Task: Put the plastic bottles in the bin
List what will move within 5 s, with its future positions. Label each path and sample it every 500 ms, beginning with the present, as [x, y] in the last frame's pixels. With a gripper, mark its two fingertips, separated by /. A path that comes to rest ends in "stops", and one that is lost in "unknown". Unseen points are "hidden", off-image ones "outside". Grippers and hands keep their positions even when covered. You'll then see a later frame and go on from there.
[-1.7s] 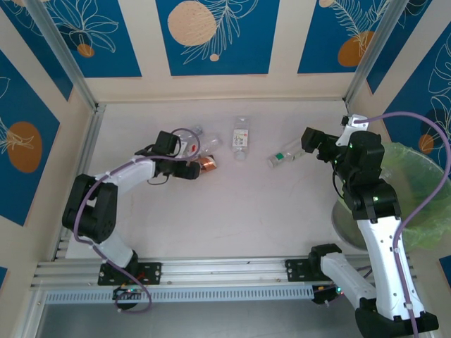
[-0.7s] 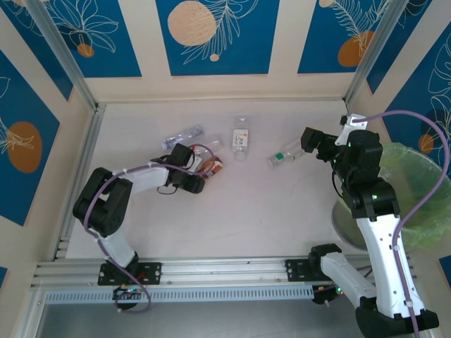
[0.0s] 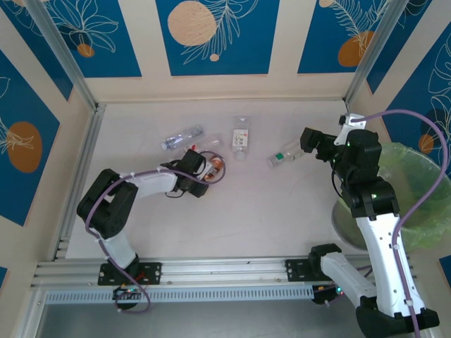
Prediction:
brown coffee bottle: [211, 170] [217, 169] [230, 159] [246, 153] [254, 153] [256, 152] [256, 150] [260, 148] [276, 145] [323, 136] [373, 128]
robot's left gripper: [197, 185]/[203, 189] [203, 187]/[208, 191] [219, 176]/[225, 178] [241, 169]/[245, 173] [248, 169]/[252, 174] [249, 169]/[253, 174] [249, 168]/[253, 173] [241, 161]/[252, 173] [227, 151]/[244, 166] [213, 150]/[235, 158] [218, 152]/[239, 160]
robot's right gripper: [310, 130]/[340, 136] [297, 131]/[325, 133] [272, 135]/[295, 137] [253, 137]/[273, 142] [251, 135]/[266, 139] [253, 138]/[263, 140] [253, 137]/[263, 139] [259, 134]/[269, 136] [271, 133]/[283, 135] [327, 120]/[341, 124] [376, 113]/[392, 122]

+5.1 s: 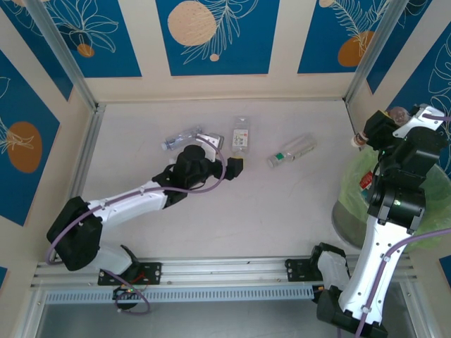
brown coffee bottle: [382, 127] [413, 139] [405, 163] hidden hidden hidden hidden hidden hidden hidden hidden
robot's left gripper: [220, 151]/[241, 159] [226, 150]/[247, 159] [226, 150]/[247, 159] [226, 151]/[247, 160] [222, 152]/[243, 159] [198, 153]/[221, 154] [174, 146]/[197, 148] [165, 157]/[186, 164] [168, 162]/[183, 173] [169, 159]/[181, 169] [175, 157]/[182, 163]
robot's right gripper: [383, 114]/[400, 122] [417, 127]/[436, 139] [402, 152]/[416, 166] [406, 155]/[421, 186] [395, 145]/[412, 174] [346, 122]/[370, 137] [288, 133]/[314, 130] [278, 144]/[302, 137] [278, 143]/[303, 135] [281, 143]/[307, 135] [282, 145]/[308, 138]

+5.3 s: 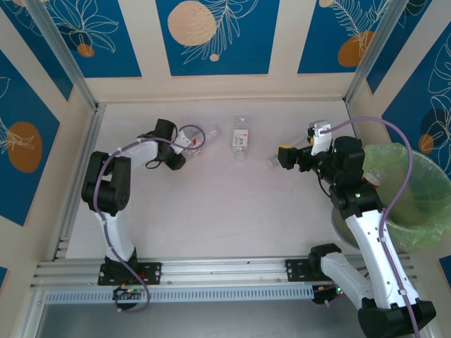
clear bottle with red and white label: [199, 141] [202, 148] [206, 156] [219, 160] [231, 158] [238, 157] [245, 156] [247, 155] [248, 154] [249, 155] [253, 155]
robot's left gripper: [176, 159]/[181, 164] [179, 166]/[183, 170] [184, 173]/[189, 178] [193, 181]/[198, 185] [206, 183]/[211, 188] [213, 180]/[217, 185] [219, 179]/[224, 184] [221, 178]/[226, 184] [222, 178]/[227, 184] [221, 173]/[234, 191] [205, 159]/[223, 176]
robot's right gripper: [282, 146]/[308, 138] [281, 146]/[308, 138] [278, 149]/[302, 149] [267, 150]/[286, 160] [248, 149]/[262, 160] [239, 144]/[251, 151] [241, 140]/[252, 148] [245, 141]/[254, 147] [246, 141]/[254, 146] [246, 143]/[254, 147] [250, 145]/[259, 148]

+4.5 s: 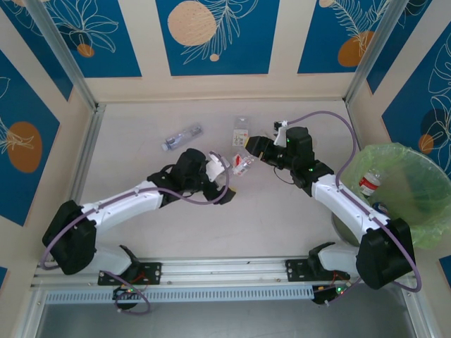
clear bottle with red and white label: [249, 155] [253, 155] [257, 154] [287, 142] [320, 134] [367, 145] [404, 164] [399, 173] [398, 185] [400, 189] [400, 189]
robot's left gripper: [221, 173]/[234, 191] [205, 159]/[223, 175] [189, 154]/[212, 163] [203, 154]/[224, 165] [224, 156]/[240, 171] [234, 159]/[248, 174] [236, 160]/[250, 175] [236, 160]/[250, 175] [233, 160]/[247, 175] [232, 158]/[247, 173] [214, 151]/[236, 160]
robot's right gripper: [246, 143]/[254, 147] [250, 145]/[259, 148] [255, 140]/[265, 142] [276, 130]/[288, 131] [322, 117]/[335, 120] [365, 130]/[383, 135] [411, 147]/[432, 158] [403, 138]/[423, 149] [406, 147]/[427, 171] [401, 147]/[423, 176] [350, 123]/[377, 141]

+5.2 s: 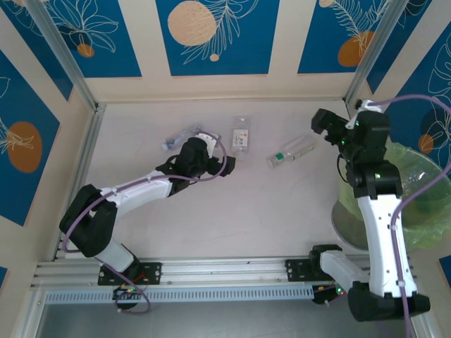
clear bottle with green label: [292, 151] [292, 151] [292, 151] [292, 151] [292, 151] [289, 150] [287, 150] [285, 147] [284, 143] [283, 139] [292, 137]
robot's left gripper: [209, 151]/[231, 158] [180, 159]/[204, 157] [175, 156]/[200, 156] [159, 164]/[185, 162] [151, 169]/[177, 165] [155, 168]/[181, 165] [160, 170]/[185, 168] [167, 170]/[192, 170] [180, 163]/[204, 164] [188, 160]/[211, 161] [189, 161]/[212, 161]
robot's right gripper: [323, 114]/[350, 126] [272, 125]/[298, 131] [273, 135]/[296, 142] [287, 133]/[308, 143] [290, 138]/[309, 150] [290, 145]/[304, 154] [288, 147]/[299, 153] [282, 139]/[294, 144] [281, 135]/[293, 140] [275, 128]/[288, 130] [284, 123]/[298, 125]

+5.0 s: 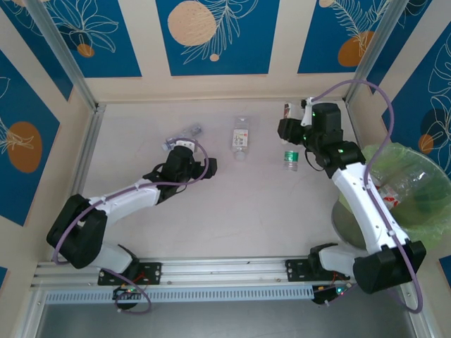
clear bottle with green label: [292, 137] [340, 139] [377, 148] [384, 169] [391, 191] [397, 208] [400, 211] stops
robot's left gripper: [189, 161]/[212, 161] [194, 159]/[217, 160] [201, 158]/[223, 160] [207, 157]/[228, 159] [210, 156]/[230, 158] [211, 156]/[231, 158] [209, 157]/[230, 158] [196, 156]/[217, 154] [177, 145]/[200, 143] [160, 140]/[183, 139] [164, 136]/[184, 145]
robot's right gripper: [284, 124]/[297, 125] [335, 122]/[351, 127] [378, 133]/[395, 142] [404, 146]/[421, 157] [406, 167]/[425, 188] [408, 170]/[429, 201] [387, 157]/[410, 184] [334, 136]/[360, 148] [291, 140]/[319, 140] [285, 144]/[313, 140] [287, 146]/[314, 143]

